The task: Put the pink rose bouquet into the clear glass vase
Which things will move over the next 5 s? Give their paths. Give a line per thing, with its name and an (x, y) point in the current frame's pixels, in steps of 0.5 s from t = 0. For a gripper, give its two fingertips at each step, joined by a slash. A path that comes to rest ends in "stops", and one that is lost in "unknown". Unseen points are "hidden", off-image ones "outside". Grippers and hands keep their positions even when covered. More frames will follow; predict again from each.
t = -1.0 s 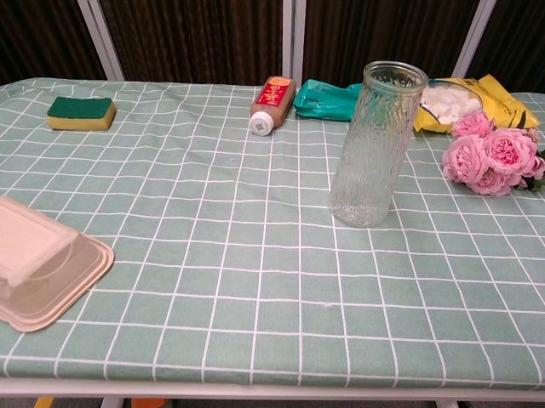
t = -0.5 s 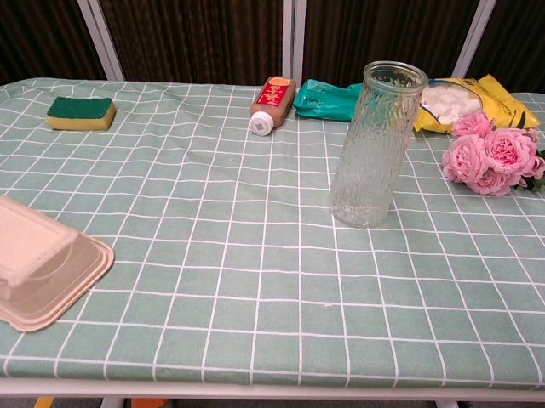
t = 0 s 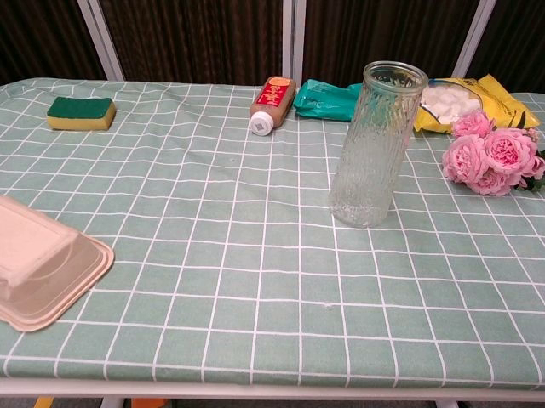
pink rose bouquet: (502, 156) (502, 156) (501, 157) (504, 158) (513, 145) (524, 78) hidden hidden hidden (381, 4) (428, 21)
robot gripper: outside (491, 108)/(523, 187) (475, 111)/(502, 189) (471, 120)/(489, 185) (490, 117)/(498, 165) (516, 55)/(521, 94) outside outside outside outside outside

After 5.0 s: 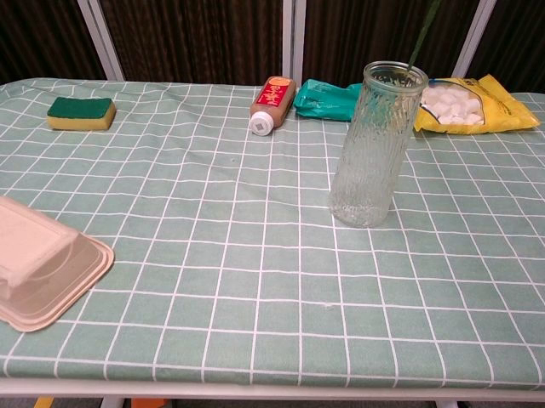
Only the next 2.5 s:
pink rose bouquet: (428, 21) (430, 21) (415, 33) (416, 47) (421, 47) (432, 51)

